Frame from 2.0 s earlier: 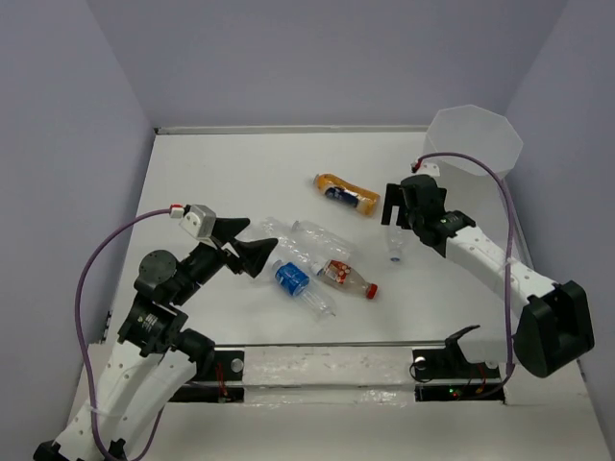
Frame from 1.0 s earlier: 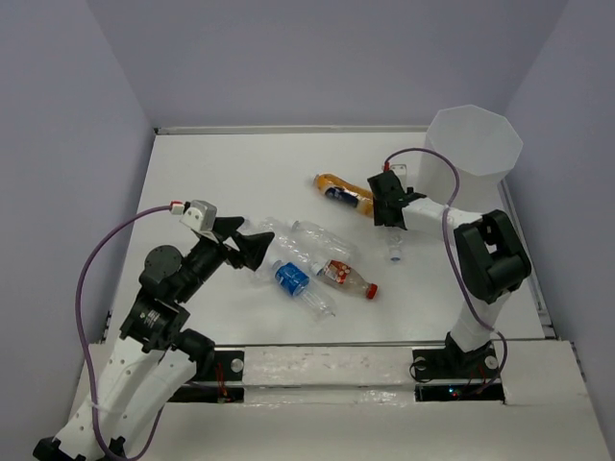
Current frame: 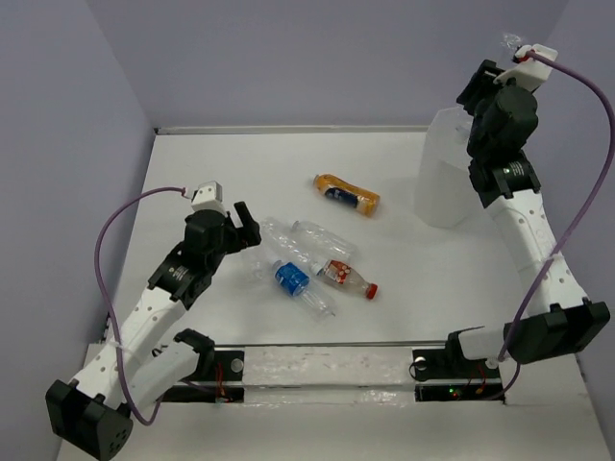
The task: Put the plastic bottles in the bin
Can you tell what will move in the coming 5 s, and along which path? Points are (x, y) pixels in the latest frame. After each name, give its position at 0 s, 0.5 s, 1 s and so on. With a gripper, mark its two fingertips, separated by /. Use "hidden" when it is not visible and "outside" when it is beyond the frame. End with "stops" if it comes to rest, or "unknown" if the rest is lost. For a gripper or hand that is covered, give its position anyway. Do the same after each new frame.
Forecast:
clear plastic bottle: (489, 85) hidden hidden (461, 183) (461, 183) (461, 183) (461, 183) hidden (461, 183) stops
orange bottle: (347, 195) (347, 195) (347, 195) (347, 195) (346, 196) (361, 179) (455, 104) (477, 126) (450, 159) stops
clear bottle with white cap: (253, 251) (249, 253) (249, 253) (250, 252) (245, 253) (239, 243) (235, 211) (256, 151) (358, 79) (434, 77) (462, 97)
robot's left gripper: (225, 231)/(257, 224) (227, 252)/(256, 238) (233, 251)/(259, 235) (237, 249)/(257, 235) (236, 248)/(251, 237) (225, 242)/(241, 230) (220, 216)/(237, 204) (247, 148)/(266, 139) (348, 77)/(373, 72) (419, 76)/(443, 73) (449, 95)/(471, 97)
robot's right gripper: (475, 72)/(499, 80) (464, 104)/(501, 115) (380, 116)/(414, 109) (326, 175)/(350, 159) (321, 197)/(340, 181) (323, 184)/(336, 174) (438, 43)/(464, 40) (463, 103)/(495, 112) (513, 127)/(517, 129) (472, 194)/(472, 194) (453, 215)/(453, 215)

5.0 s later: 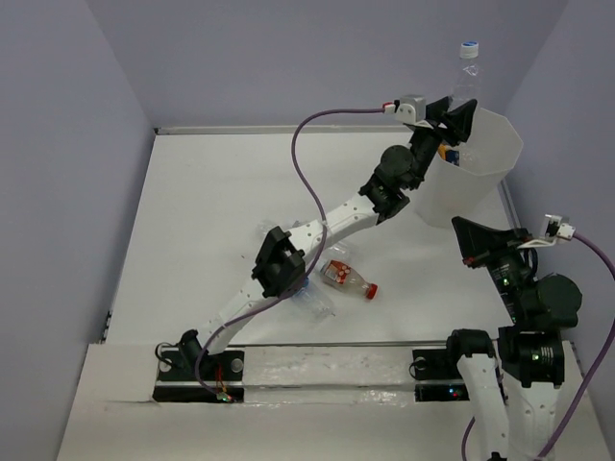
clear bottle with white cap: (462, 97) (468, 143) (478, 153) (478, 153) (478, 153) (478, 153) (478, 153) (478, 153) (478, 153) hidden hidden
clear bottle with white cap: (325, 240) (325, 240) (325, 240) (325, 240) (325, 240) (325, 240) (326, 236) (329, 229) (371, 151) hidden (466, 136)
blue-label bottle: (304, 289) (304, 289) (304, 289) (304, 289) (304, 289) (304, 289) (304, 289) (304, 290) (301, 291) (293, 292) (282, 281)
robot's left gripper: (449, 93)/(471, 95) (445, 102)/(480, 110) (388, 103)/(428, 109) (272, 227)/(302, 218) (251, 278)/(279, 264) (263, 305)/(287, 287) (272, 294)/(295, 277) (278, 290)/(300, 273) (281, 287)/(303, 273) (277, 283)/(294, 273) (265, 278)/(284, 270)
robot's right gripper: (453, 215)/(453, 215) (448, 216)/(448, 216) (427, 211)/(428, 211) (355, 240)/(373, 236) (319, 237)/(342, 223) (305, 229)/(324, 214) (303, 231)/(321, 217) (310, 226)/(323, 214) (344, 139)/(366, 128) (496, 80)/(523, 87) (465, 115)/(488, 121)

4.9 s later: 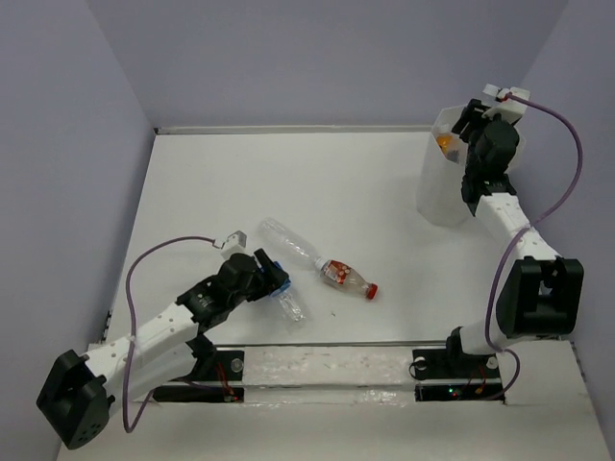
blue-label bottle: (283, 290) (275, 248) (305, 207) (333, 198) (353, 171) (421, 130) (508, 107) (504, 120) (498, 132) (496, 138) (496, 138)
robot's left gripper: (268, 282)/(286, 274) (261, 240)/(281, 233) (291, 195)/(311, 194) (325, 184)/(342, 187) (317, 187)/(343, 191) (234, 204)/(265, 206) (230, 220)/(262, 225) (234, 221)/(266, 227) (238, 220)/(271, 225) (247, 224)/(279, 225) (265, 235)/(293, 226)
robot's right gripper: (470, 107)/(493, 114) (456, 105)/(491, 113) (404, 140)/(430, 132) (337, 221)/(349, 204) (327, 217)/(336, 207) (415, 120)/(438, 123) (490, 116)/(514, 127) (488, 130)/(513, 141) (482, 129)/(517, 144) (478, 125)/(512, 138) (354, 226)/(377, 216)

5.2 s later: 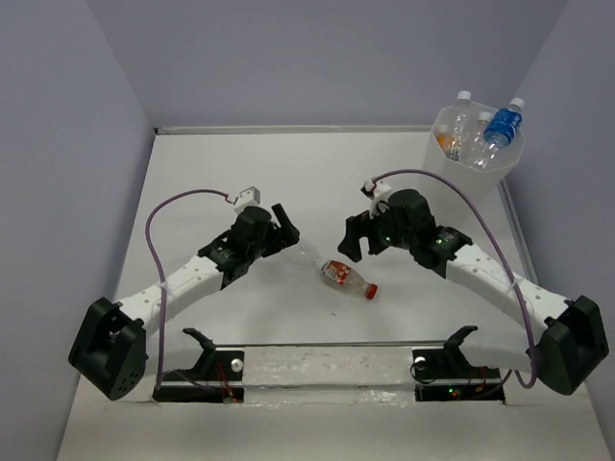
clear bottle with white cap: (458, 135) (458, 135) (458, 135) (458, 135) (458, 135) (448, 135) stops
red-label bottle with red cap: (348, 279) (348, 279) (353, 267) (374, 195) hidden hidden (472, 154) (474, 158) stops
clear plastic bottle: (292, 244) (292, 244) (292, 244) (292, 244) (292, 244) (292, 244) (292, 244) (292, 244) (292, 244) (291, 242) (346, 177)
robot's left gripper: (271, 242)/(298, 231) (258, 229)/(286, 218) (243, 217)/(275, 210) (239, 215)/(272, 212) (240, 215)/(273, 214) (241, 216)/(274, 215) (243, 216)/(275, 215) (220, 210)/(254, 206) (191, 210)/(224, 200) stops
robot's right gripper: (338, 248)/(360, 234) (327, 284)/(347, 266) (336, 282)/(353, 268) (377, 157)/(407, 151) (462, 99)/(493, 103) (460, 132)/(486, 138) (461, 121)/(497, 130) (333, 165)/(362, 152) (266, 235)/(286, 215) (268, 235)/(281, 221) (283, 176)/(293, 168)

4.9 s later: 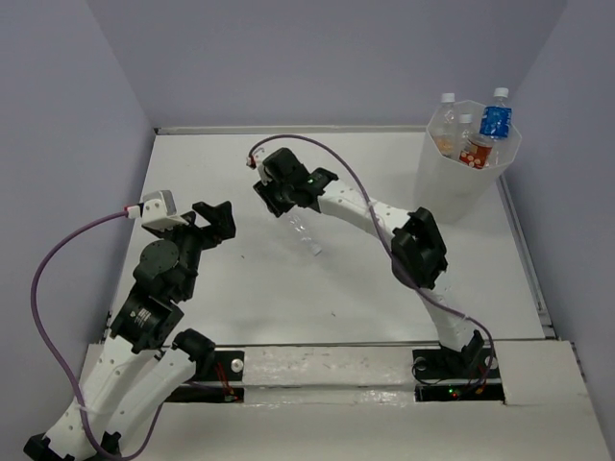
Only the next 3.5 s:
blue-label bottle: (493, 134) hidden (503, 128) (505, 127) (506, 127) (498, 131) (491, 134) (491, 134)
clear plastic bottle: (293, 220) (484, 65) (467, 104) (463, 126) (461, 127) (457, 125) stops
robot's left gripper: (195, 210)/(228, 201) (198, 210)/(231, 202) (198, 210)/(232, 202) (199, 210)/(232, 202) (200, 210)/(233, 203) (203, 210)/(236, 204) (212, 205)/(243, 205) unknown
robot's right gripper: (273, 206)/(281, 199) (471, 30)/(492, 33) (462, 83)/(480, 85) (457, 103)/(475, 105) (439, 114)/(471, 118) (440, 97)/(478, 103) (397, 196)/(414, 184) unknown

